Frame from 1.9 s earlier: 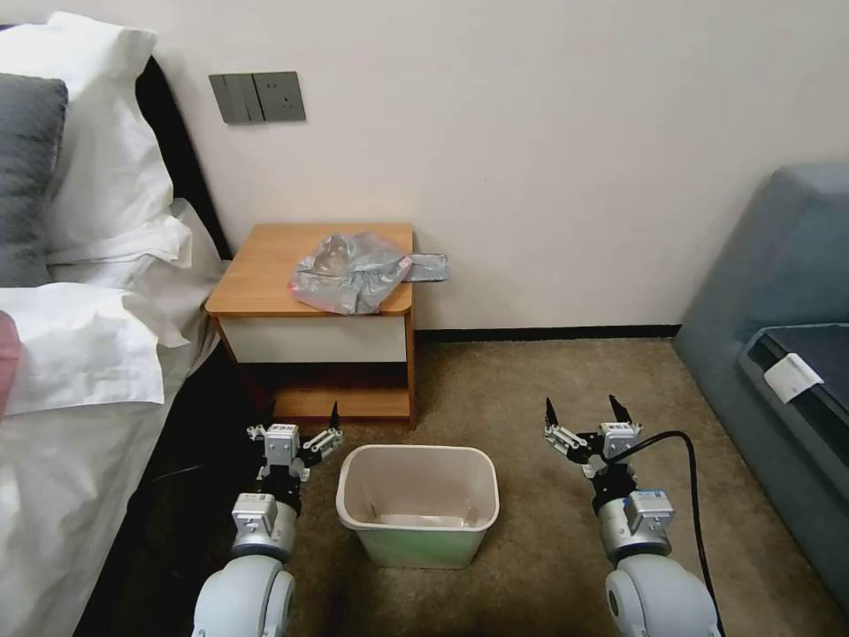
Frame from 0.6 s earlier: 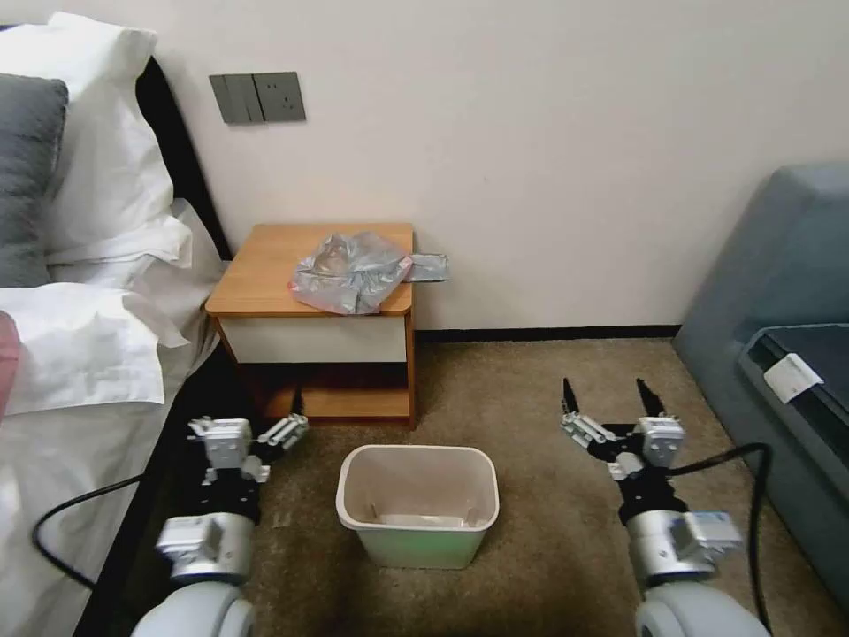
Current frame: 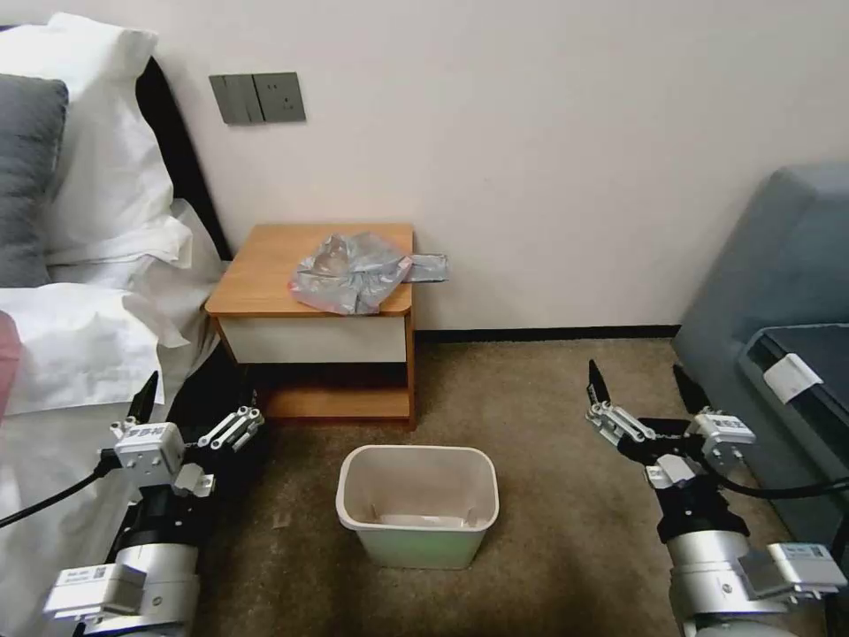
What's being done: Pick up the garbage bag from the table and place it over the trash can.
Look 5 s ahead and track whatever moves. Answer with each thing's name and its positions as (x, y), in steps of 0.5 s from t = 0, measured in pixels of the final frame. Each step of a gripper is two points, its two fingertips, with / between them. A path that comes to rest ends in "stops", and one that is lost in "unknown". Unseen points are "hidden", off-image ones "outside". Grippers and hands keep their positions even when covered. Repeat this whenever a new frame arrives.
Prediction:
gray garbage bag with pink edge: (361, 273) (361, 273) (361, 273) (361, 273) (361, 273) (362, 274) (365, 333) (370, 430) (374, 507) (373, 502) (372, 497)
robot's left gripper: (157, 374)/(249, 366) (187, 408)/(271, 404) (183, 430)/(268, 427) (178, 433)/(264, 428) (174, 442)/(260, 435) (176, 444)/(261, 437) (179, 441)/(264, 434) (182, 428)/(268, 424) (180, 418)/(266, 414) (192, 413)/(276, 409) (292, 436)/(354, 438)
robot's right gripper: (670, 374)/(590, 368) (639, 384)/(570, 378) (537, 336)/(514, 304) (455, 305)/(452, 263) (430, 287)/(425, 259) (433, 275)/(431, 267) (434, 306)/(434, 306) (450, 419)/(450, 419) (467, 472)/(459, 465) (510, 487)/(475, 458) (547, 478)/(502, 438)

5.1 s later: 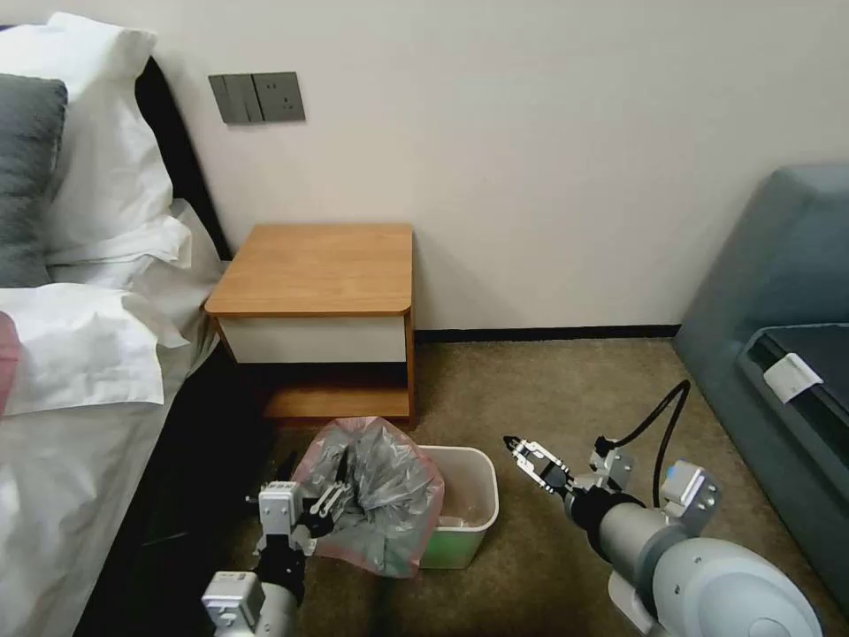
gray garbage bag with pink edge: (371, 496) (379, 496) (386, 496) (394, 496) (392, 496) (390, 496) (381, 488) (374, 470) (374, 462) (378, 445) (382, 427)
cream plastic trash can: (418, 504) (418, 504) (418, 504) (418, 504) (415, 497) (412, 489) (402, 475) (397, 452) stops
robot's left gripper: (296, 452)/(348, 452) (305, 488)/(332, 485) (317, 476)/(344, 476) (327, 477)/(356, 477) (333, 476)/(356, 475) (341, 476)/(351, 475) (320, 447)/(325, 447) (314, 430)/(319, 429) (309, 425)/(314, 425) (304, 426)/(310, 426) (303, 435)/(308, 435)
robot's right gripper: (552, 482)/(507, 441) (547, 483)/(501, 442) (539, 499)/(491, 460) (533, 502)/(484, 464) (536, 499)/(488, 461) (540, 491)/(492, 454) (490, 450)/(437, 440) (465, 454)/(411, 453) (432, 449)/(407, 448) (418, 446)/(418, 446) (461, 353)/(461, 353)

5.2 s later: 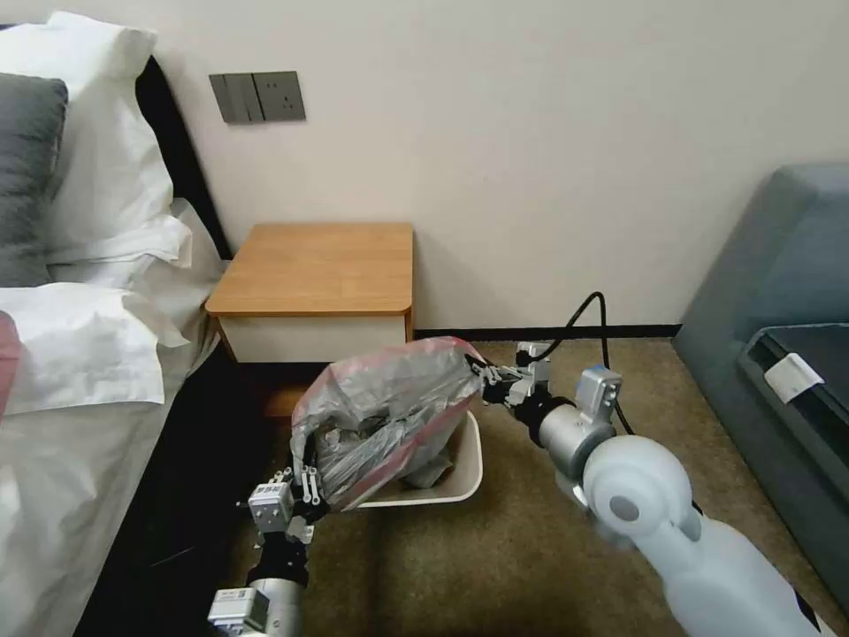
gray garbage bag with pink edge: (383, 421) (380, 427) (373, 426) (365, 423) (362, 418) stops
cream plastic trash can: (393, 457) (384, 439) (376, 428) (368, 423) (362, 418) stops
robot's left gripper: (304, 431)/(309, 430) (306, 431)/(310, 429) (290, 423)/(294, 421) (283, 417)/(287, 415) (277, 412)/(281, 410) (271, 412)/(275, 410) (268, 408)/(274, 407) (272, 401)/(277, 400) (273, 398)/(278, 397) stops
robot's right gripper: (472, 362)/(472, 362) (476, 412)/(476, 412) (473, 423)/(468, 422) (491, 436)/(461, 428) (510, 463)/(461, 457) (536, 449)/(480, 453) (458, 391)/(413, 457) (422, 421)/(400, 463) (422, 430)/(404, 463) (418, 440)/(409, 456) (407, 449)/(407, 449)

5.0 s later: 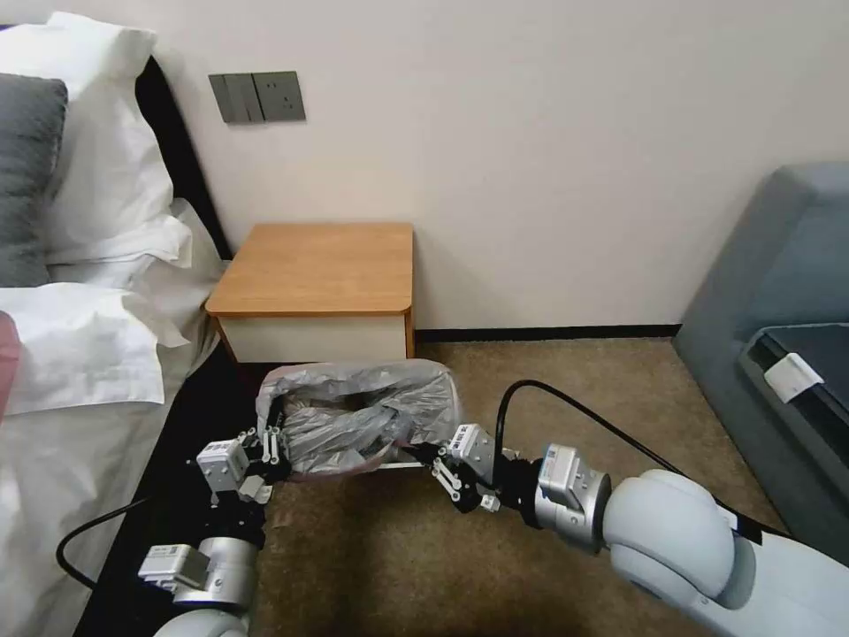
gray garbage bag with pink edge: (357, 415) (362, 411) (366, 407) (361, 406) (344, 410) (348, 403) (353, 398) (354, 395) (359, 398) (362, 399) (356, 403)
cream plastic trash can: (362, 419) (365, 415) (367, 410) (361, 407) (344, 410) (348, 405) (353, 401) (354, 399) (362, 403) (369, 407) (360, 406)
robot's left gripper: (273, 393)/(279, 393) (270, 398)/(275, 397) (272, 396)/(277, 395) (269, 401)/(273, 399) (252, 411)/(256, 409) (258, 413)/(262, 410) (262, 407)/(265, 404) (265, 408)/(268, 405) (270, 408)/(274, 405) (280, 408)/(283, 406) (268, 403)/(271, 400)
robot's right gripper: (407, 449)/(407, 449) (413, 486)/(413, 486) (434, 458)/(434, 458) (436, 454)/(435, 455) (443, 443)/(424, 469) (484, 368)/(446, 350) (446, 382)/(432, 356) (444, 364)/(440, 354) (452, 359)/(452, 359) (452, 370)/(452, 370) (465, 388)/(458, 384)

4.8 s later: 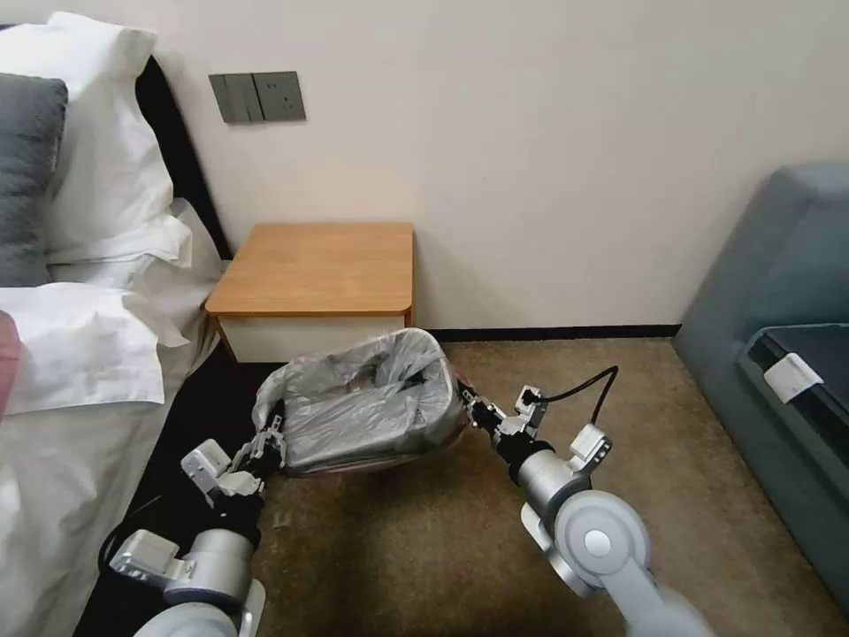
gray garbage bag with pink edge: (361, 402) (349, 404) (352, 416) (353, 422) (356, 419) (358, 416) (355, 416) (364, 441) (398, 498) (407, 514) (403, 519)
cream plastic trash can: (365, 405) (354, 408) (357, 419) (357, 424) (359, 422) (361, 420) (358, 420) (367, 444) (401, 502) (410, 519) (405, 522)
robot's left gripper: (276, 404)/(280, 401) (264, 405)/(267, 403) (281, 405)/(285, 404) (275, 401)/(280, 400) (274, 391)/(280, 391) (276, 387)/(282, 386) (276, 388)/(282, 387) (273, 415)/(278, 413) (320, 479)/(325, 477) (334, 491)/(338, 490) (311, 498)/(346, 489)
robot's right gripper: (458, 386)/(458, 386) (491, 368)/(470, 363) (341, 388)/(321, 419) (317, 413)/(317, 414) (330, 421)/(330, 421) (340, 415)/(340, 415) (338, 408)/(337, 408) (339, 398)/(336, 401) (529, 375)/(490, 387) (582, 382)/(512, 388) (581, 376)/(511, 382)

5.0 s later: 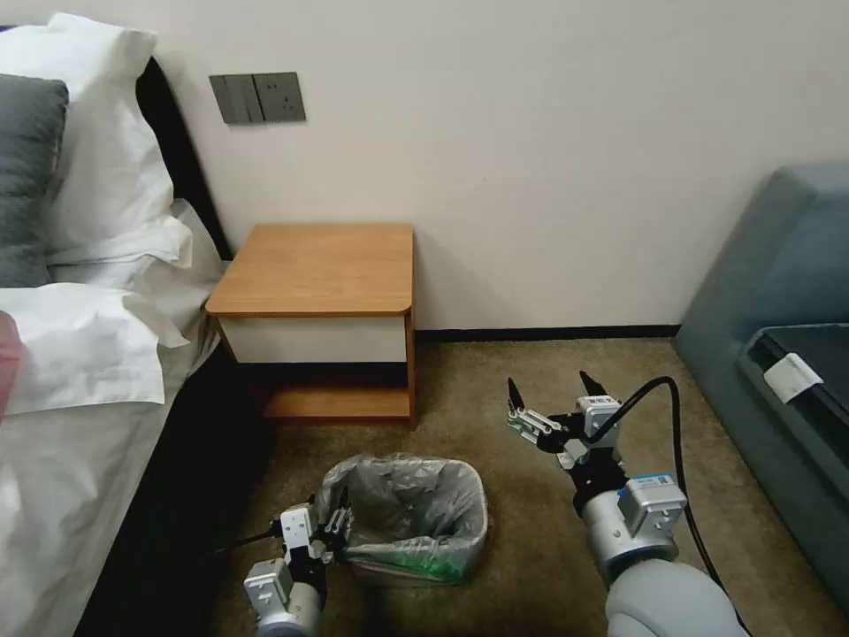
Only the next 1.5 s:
robot's left gripper: (311, 498)/(346, 489) (258, 471)/(320, 459) (145, 439)/(229, 430) (151, 479)/(236, 467)
robot's right gripper: (581, 376)/(511, 382) (587, 391)/(521, 396) (645, 434)/(580, 434) (652, 445)/(584, 440)

